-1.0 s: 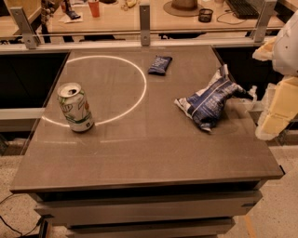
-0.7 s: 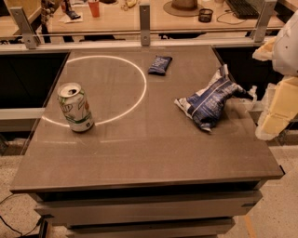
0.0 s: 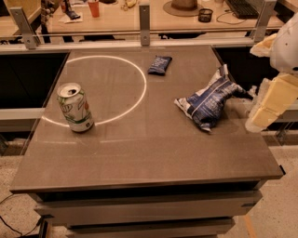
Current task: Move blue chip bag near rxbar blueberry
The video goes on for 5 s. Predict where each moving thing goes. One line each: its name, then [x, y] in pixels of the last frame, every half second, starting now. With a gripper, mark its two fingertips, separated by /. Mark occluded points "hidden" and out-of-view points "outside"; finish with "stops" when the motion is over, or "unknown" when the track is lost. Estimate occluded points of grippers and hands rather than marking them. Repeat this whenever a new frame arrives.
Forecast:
blue chip bag: [212, 99] [212, 99] [212, 99] [212, 99] [212, 99] [211, 97] [206, 92] [206, 81] [212, 63] [200, 56] [187, 50]
robot gripper: [251, 128]/[251, 51] [236, 122]/[246, 51] [223, 120]/[240, 55] [216, 119]/[237, 59] [211, 117]/[234, 60] [204, 110]/[221, 66] [203, 98]/[213, 69] [211, 80]/[221, 61] [221, 59]/[230, 49] [207, 53]/[216, 43] [193, 46]/[201, 37]

